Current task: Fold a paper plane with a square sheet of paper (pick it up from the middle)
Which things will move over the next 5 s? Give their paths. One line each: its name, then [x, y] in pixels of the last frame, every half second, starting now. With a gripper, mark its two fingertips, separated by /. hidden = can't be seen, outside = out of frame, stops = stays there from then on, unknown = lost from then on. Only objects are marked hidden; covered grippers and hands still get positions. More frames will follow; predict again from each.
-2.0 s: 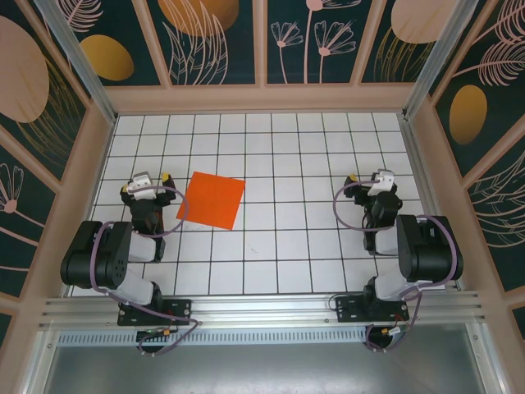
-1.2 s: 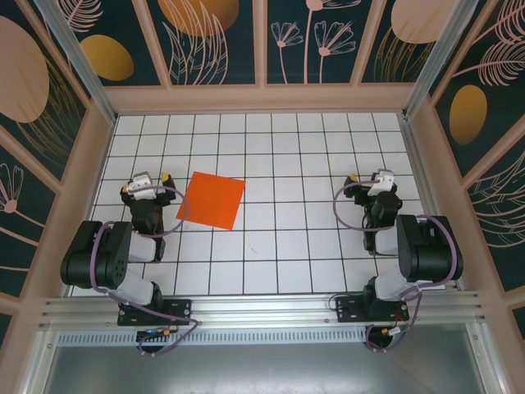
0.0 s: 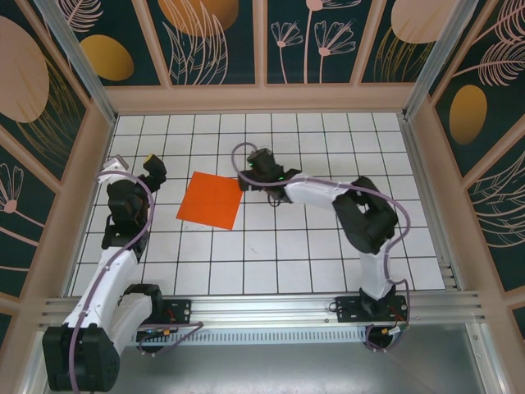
orange square paper sheet: [211, 200] [217, 202] [242, 207] [264, 209] [264, 209] [275, 220] [277, 222] [277, 222] [277, 222] [269, 217] [252, 200]
robot's left gripper: [125, 172]/[151, 157] [130, 182]/[156, 167] [130, 185]/[156, 170] [131, 185]/[156, 170] [132, 187]/[157, 172] [133, 189]/[158, 173] [133, 189]/[159, 174] [134, 190]/[160, 175] [134, 189]/[160, 174] [139, 189]/[164, 175] [171, 193]/[186, 183]
robot's right gripper: [246, 177]/[272, 173] [218, 200]/[241, 188] [261, 208]/[281, 192] [236, 204]/[260, 194] [248, 197]/[271, 194] [259, 213]/[282, 206] [263, 216]/[290, 212] [264, 220]/[290, 216] [268, 220]/[289, 216] [266, 215]/[275, 214] [253, 196]/[259, 197]

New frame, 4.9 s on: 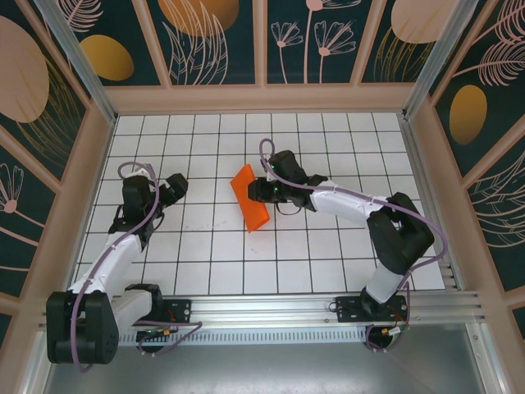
orange square paper sheet: [250, 198] [257, 207] [263, 215] [264, 218] [264, 218] [265, 218] [268, 218] [273, 218] stops
robot's left gripper: [163, 190]/[181, 179] [206, 198]/[214, 193] [246, 201]/[248, 200] [256, 205]/[256, 205] [257, 204]/[257, 204] [259, 202]/[259, 202] [258, 199]/[260, 198] [256, 195]/[262, 193] [257, 198]/[263, 196] [258, 198]/[263, 196] [253, 199]/[258, 196]
robot's right gripper: [249, 193]/[256, 193] [259, 203]/[264, 205] [266, 209]/[270, 211] [267, 212]/[272, 215] [271, 208]/[285, 212] [263, 211]/[278, 211] [270, 211]/[283, 211] [275, 211]/[285, 211] [280, 212]/[287, 213] stops

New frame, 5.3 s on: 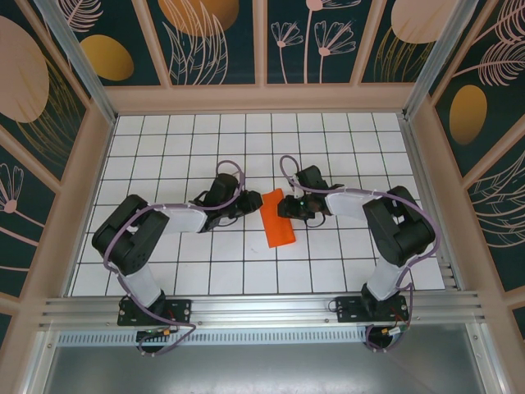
robot's left gripper: [256, 203]/[261, 200] [258, 204]/[264, 202] [262, 205]/[267, 203] [265, 206]/[269, 204] stops
robot's right gripper: [280, 213]/[288, 214] [279, 214]/[288, 214] [280, 214]/[288, 214] [280, 214]/[288, 214] [280, 214]/[288, 214] [280, 215]/[288, 215] [278, 214]/[288, 214] [275, 195]/[284, 195] [279, 203]/[282, 204] [284, 210]/[288, 210] [279, 205]/[283, 206]

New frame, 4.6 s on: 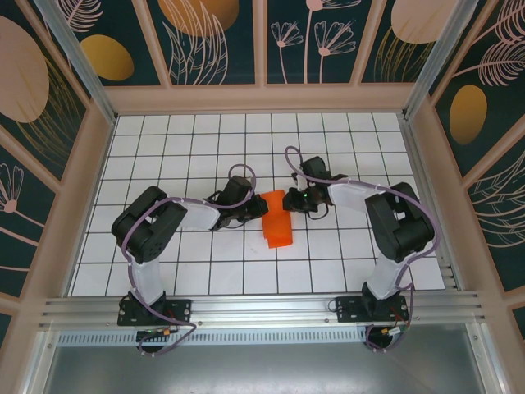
robot's left gripper: [264, 209]/[266, 209] [264, 209]/[266, 209] [264, 209]/[266, 208] [265, 209]/[267, 208] [265, 208]/[268, 207] [263, 202]/[268, 201] [269, 201]/[274, 199] [261, 207]/[264, 206] [256, 205]/[260, 203] [258, 205]/[261, 204] [258, 210]/[260, 209]
robot's right gripper: [284, 207]/[288, 208] [280, 206]/[283, 207] [283, 201]/[290, 202] [283, 205]/[295, 206] [287, 211]/[293, 212] [289, 211]/[293, 212] [289, 211]/[293, 212] [277, 212]/[279, 212] stops

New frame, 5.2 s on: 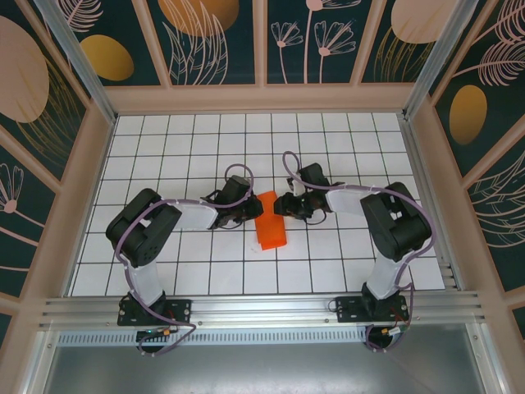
robot's left gripper: [259, 210]/[261, 209] [259, 210]/[261, 209] [259, 208]/[264, 206] [261, 199]/[265, 197] [260, 203]/[264, 201] [261, 210]/[265, 209] stops
robot's right gripper: [275, 212]/[283, 214] [278, 221]/[284, 222] [281, 222]/[284, 222] [281, 222]/[284, 222] [282, 222]/[284, 222] [281, 222]/[285, 222] [281, 222]/[284, 222] [282, 222]/[285, 222] [283, 222]/[285, 222] [281, 221]/[285, 222] [277, 204]/[283, 205]

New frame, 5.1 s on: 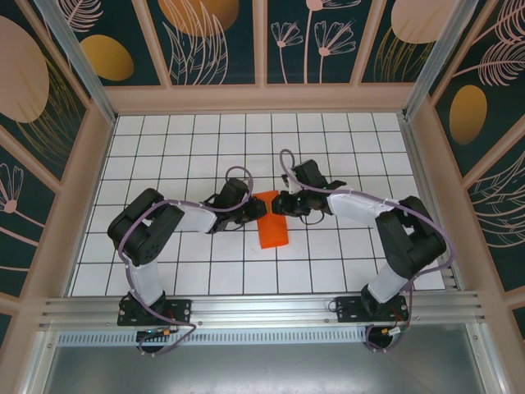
robot's right gripper: [273, 209]/[277, 210] [272, 224]/[275, 224] [278, 228]/[282, 228] [278, 234]/[281, 235] [281, 244]/[283, 245] [280, 224]/[283, 225] [281, 215]/[283, 216] [281, 204]/[283, 205] [278, 202]/[280, 203] [276, 197]/[278, 198] [281, 193]/[283, 194]

